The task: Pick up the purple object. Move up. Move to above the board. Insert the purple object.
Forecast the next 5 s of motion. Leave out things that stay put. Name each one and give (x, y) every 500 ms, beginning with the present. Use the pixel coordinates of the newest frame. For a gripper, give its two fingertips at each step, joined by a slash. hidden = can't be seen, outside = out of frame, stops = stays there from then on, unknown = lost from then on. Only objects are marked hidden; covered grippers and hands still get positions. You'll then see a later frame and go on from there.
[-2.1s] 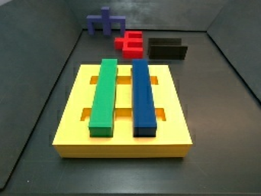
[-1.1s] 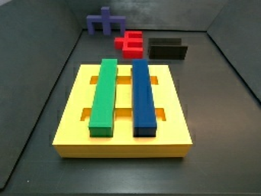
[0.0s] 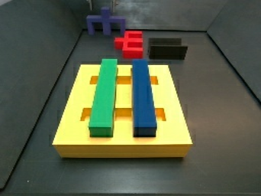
purple three-pronged block: (106, 22) (106, 22) (106, 22) (105, 21) (104, 21) (104, 21) (104, 20) (102, 9) hidden hidden hidden
robot gripper: (91, 10)/(113, 13) (91, 11)/(113, 14) (93, 13)/(114, 15) (98, 14)/(110, 15) (99, 14)/(108, 14) (99, 13)/(109, 14) (99, 11)/(108, 12) (97, 0)/(107, 1) outside outside outside

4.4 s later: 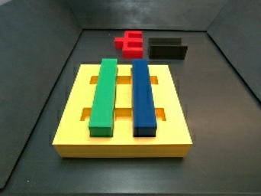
purple three-pronged block: hidden hidden hidden (124, 1) (123, 15) (122, 39) (121, 63) (121, 77) (120, 85) (123, 92) (124, 95)
robot gripper: outside outside outside outside outside outside (106, 61)/(134, 61) (107, 66)/(134, 67) (107, 76)/(133, 77) (111, 83)/(135, 84) (112, 86)/(136, 86)

